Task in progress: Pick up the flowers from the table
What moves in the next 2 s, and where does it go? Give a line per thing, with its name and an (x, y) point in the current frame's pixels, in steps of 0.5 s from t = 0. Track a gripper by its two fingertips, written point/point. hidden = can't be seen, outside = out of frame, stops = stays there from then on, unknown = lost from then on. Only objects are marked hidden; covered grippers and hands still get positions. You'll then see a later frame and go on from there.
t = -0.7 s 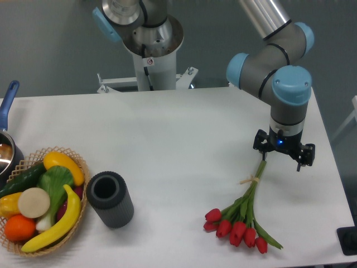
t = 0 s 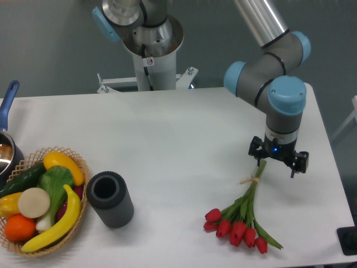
gripper: (293, 174)/(262, 163) (273, 188)/(245, 176) (267, 191)/(240, 180) (251, 191)/(244, 188) (255, 190)/(252, 190)

